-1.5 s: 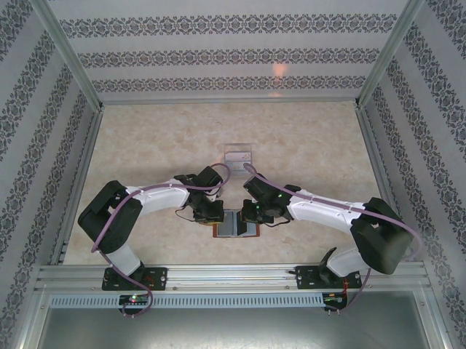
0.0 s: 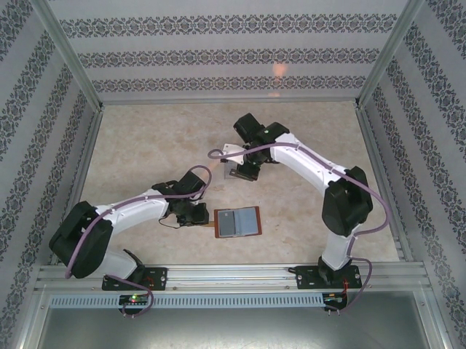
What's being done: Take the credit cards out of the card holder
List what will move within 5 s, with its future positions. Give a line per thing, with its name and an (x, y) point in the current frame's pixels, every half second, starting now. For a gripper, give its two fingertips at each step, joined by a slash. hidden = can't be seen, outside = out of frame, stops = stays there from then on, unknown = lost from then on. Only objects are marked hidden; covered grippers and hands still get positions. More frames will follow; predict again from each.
black credit card: (241, 174) (240, 166) (239, 157) (237, 148) stops
robot's left gripper: (203, 222)/(206, 222) (200, 219)/(203, 219) (198, 218)/(201, 217) (197, 218)/(200, 218) (199, 217)/(203, 216) (206, 215)/(210, 215) (211, 216)/(213, 215) (208, 222)/(209, 222) (205, 225)/(206, 225) stops
robot's right gripper: (242, 172)/(242, 172) (238, 146)/(238, 145) (238, 146)/(238, 146) (237, 146)/(237, 141) (240, 135)/(241, 129) (243, 139)/(245, 136) (239, 174)/(241, 174) (224, 203)/(228, 204) (218, 219)/(225, 220) (219, 220)/(231, 220) (231, 220)/(247, 216)

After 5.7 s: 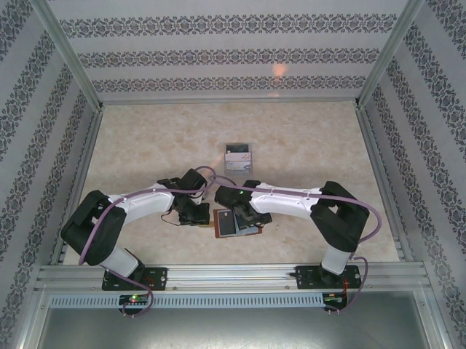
black credit card: (226, 223) (226, 223) (227, 223) (228, 223) (230, 223) (230, 222) (230, 222) (234, 216) (242, 206) (248, 194) (244, 176)
robot's left gripper: (206, 224)/(207, 224) (216, 220)/(216, 220) (221, 222)/(221, 222) (219, 222)/(219, 222) (217, 222)/(218, 222) (221, 222)/(221, 222) (221, 222)/(221, 222) (221, 222)/(221, 222) (216, 222)/(216, 222) (213, 215)/(215, 215) (201, 214)/(205, 214)
robot's right gripper: (248, 223)/(263, 219) (238, 219)/(243, 218) (228, 218)/(232, 218) (227, 218)/(236, 218) (229, 217)/(237, 217) (231, 218)/(238, 219) (232, 218)/(236, 218) (232, 217)/(233, 217) (246, 210)/(247, 210) (251, 186)/(251, 186) (251, 165)/(251, 165)

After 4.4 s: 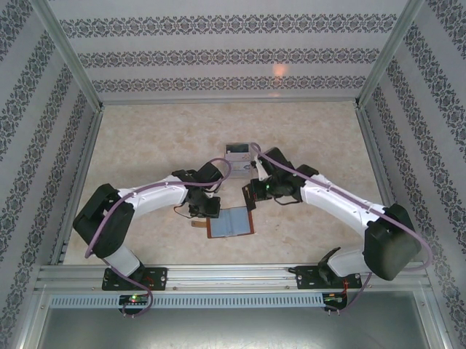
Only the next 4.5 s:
black credit card: (248, 198) (245, 180) (241, 162) (237, 144) stops
robot's left gripper: (213, 216)/(215, 216) (204, 214)/(208, 214) (195, 213)/(199, 212) (194, 213)/(198, 212) (192, 213)/(197, 212) (183, 212)/(196, 211) (159, 188)/(185, 186) (127, 176)/(153, 174) (131, 164)/(156, 161) (133, 166)/(158, 164)
robot's right gripper: (251, 193)/(252, 193) (251, 169)/(251, 169) (244, 148)/(244, 148) (236, 141)/(236, 141) (237, 149)/(237, 143) (240, 137)/(243, 126) (263, 153)/(281, 136) (292, 166)/(316, 161) (300, 162)/(325, 162) (301, 158)/(326, 157)

